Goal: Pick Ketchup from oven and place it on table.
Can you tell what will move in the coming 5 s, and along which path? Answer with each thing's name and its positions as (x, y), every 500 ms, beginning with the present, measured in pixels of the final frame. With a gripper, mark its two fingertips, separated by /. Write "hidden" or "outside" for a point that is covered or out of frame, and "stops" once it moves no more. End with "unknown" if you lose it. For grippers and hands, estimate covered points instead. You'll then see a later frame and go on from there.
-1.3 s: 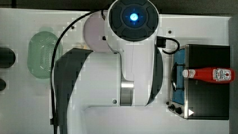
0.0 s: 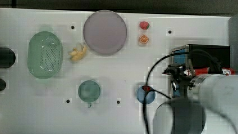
gripper: (179, 97)/(171, 74) (202, 98)/(198, 76) (228, 89)/(227, 69) (222, 86)/(223, 66) (214, 86)/(215, 68) (216, 86)/(216, 72) (226, 80)/(225, 66) (201, 66)/(195, 48) (139, 54)/(128, 41) (116, 68)/(107, 57) (126, 83)/(120, 73)

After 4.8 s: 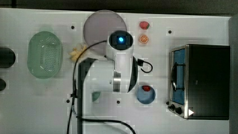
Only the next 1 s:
gripper: (121, 77)/(114, 67) (130, 78)/(124, 68) (131, 85)/(123, 72)

